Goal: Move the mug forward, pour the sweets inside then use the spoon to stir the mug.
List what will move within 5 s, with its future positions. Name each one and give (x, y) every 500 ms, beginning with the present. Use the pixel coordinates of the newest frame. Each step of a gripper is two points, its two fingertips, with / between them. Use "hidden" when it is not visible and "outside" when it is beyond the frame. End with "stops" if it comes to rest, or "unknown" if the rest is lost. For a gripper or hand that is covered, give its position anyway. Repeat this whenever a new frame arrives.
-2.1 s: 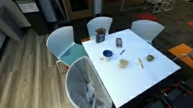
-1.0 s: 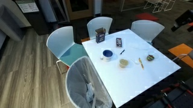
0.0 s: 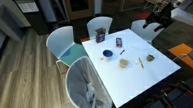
white mug with blue interior: (107, 56) (107, 56) (107, 56) (107, 56) (107, 56) (107, 55) (107, 55) (109, 52) (118, 49) (134, 56) (148, 63)
gripper: (154, 31)/(144, 28) (131, 37)/(122, 35) (116, 46)/(108, 45) (118, 48)/(110, 48) (116, 53)/(109, 53) (114, 55)/(110, 55) (112, 55)/(111, 55) (112, 52)/(112, 52) (123, 49)/(123, 49) (140, 57)/(140, 57) (156, 66)/(155, 65)

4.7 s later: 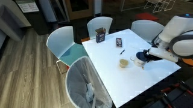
white mug with blue interior: (140, 59) (151, 65) stops
gripper: (147, 61)/(146, 61) (159, 67)/(158, 67) (159, 71)/(158, 70) (157, 68)/(157, 68) (158, 69)/(155, 67) (159, 65)/(151, 60) (159, 58)/(149, 52) (161, 54)/(151, 47) (167, 50)/(158, 43) (156, 52)/(150, 45) (152, 54)/(146, 47)

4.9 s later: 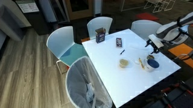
clear plastic cup of sweets: (152, 56) (150, 55) (148, 53) (148, 52) (153, 50) (156, 50) (158, 52) (159, 53) hidden hidden hidden
gripper: (152, 53)/(146, 47) (149, 54)/(145, 48) (146, 52)/(144, 51) (146, 50)/(145, 49) (151, 47)/(151, 46) (155, 48)/(155, 47) (156, 49)/(156, 48) (157, 48)/(157, 47) (160, 49)/(160, 49) (171, 55)/(171, 54) (171, 55)/(171, 54)

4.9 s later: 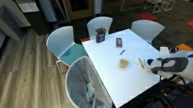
gripper: (171, 55)/(171, 54) (169, 53)/(169, 53) (165, 51)/(165, 50) (161, 49)/(161, 48) (160, 51)/(159, 50) (161, 51)/(161, 50) (159, 51)/(159, 50) (159, 51)/(159, 50) (161, 51)/(161, 50) (160, 50)/(160, 50) (160, 49)/(160, 48)

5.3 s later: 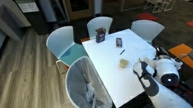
gripper: (160, 49)/(159, 48) (155, 49)/(155, 48) (153, 49)/(153, 49) (152, 51)/(152, 50) (158, 50)/(158, 49) (162, 46)/(162, 45) (164, 42)/(164, 41) (164, 42)/(163, 41) (166, 44)/(166, 43) (164, 46)/(163, 46) (165, 45)/(164, 45)

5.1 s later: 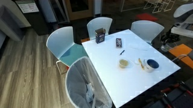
clear plastic cup of sweets: (169, 47) (157, 47) (153, 48) (149, 50) (148, 50) stops
gripper: (164, 45)/(163, 45) (152, 44)/(152, 44) (148, 46)/(147, 46) (145, 48)/(145, 48) (147, 49)/(142, 48) (158, 42)/(148, 41) (152, 42)/(143, 41) (150, 43)/(142, 43) (137, 45)/(130, 47) (132, 52)/(127, 55) (131, 53)/(127, 57)

